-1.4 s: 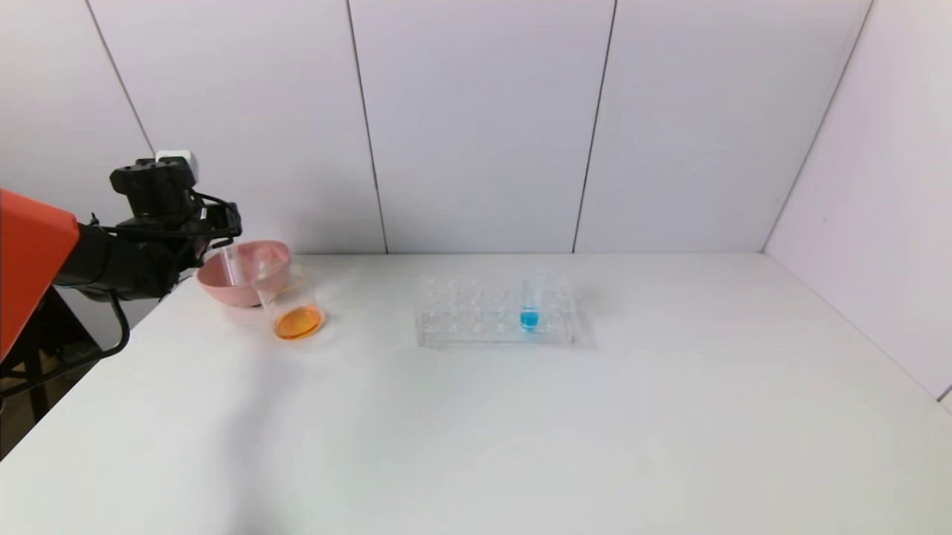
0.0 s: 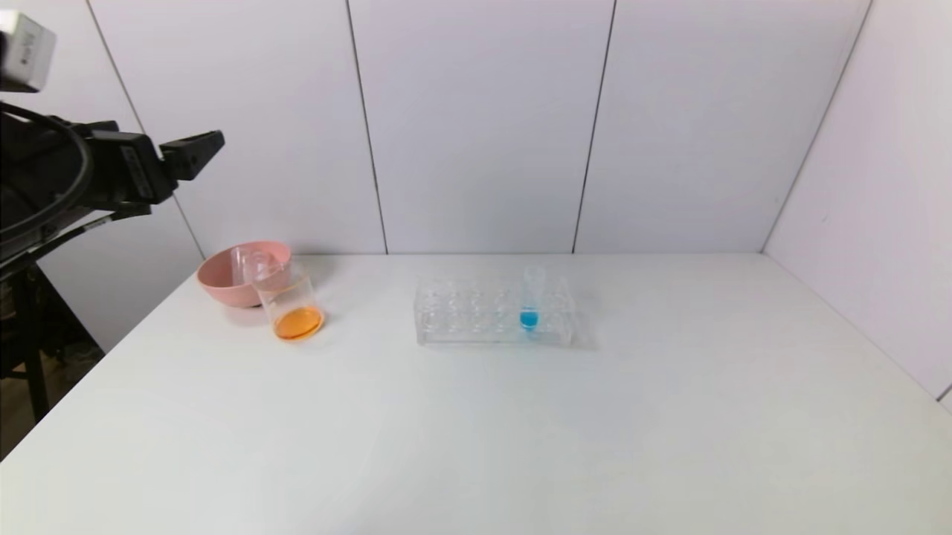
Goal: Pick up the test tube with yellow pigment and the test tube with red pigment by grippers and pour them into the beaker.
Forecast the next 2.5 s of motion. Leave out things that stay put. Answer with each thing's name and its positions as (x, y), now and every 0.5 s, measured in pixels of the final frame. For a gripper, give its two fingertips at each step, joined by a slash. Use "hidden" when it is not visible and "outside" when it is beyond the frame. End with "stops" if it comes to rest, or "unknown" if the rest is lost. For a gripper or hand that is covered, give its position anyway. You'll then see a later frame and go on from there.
robot's left gripper: (98, 125)/(198, 133) outside/(12, 157) outside outside outside outside

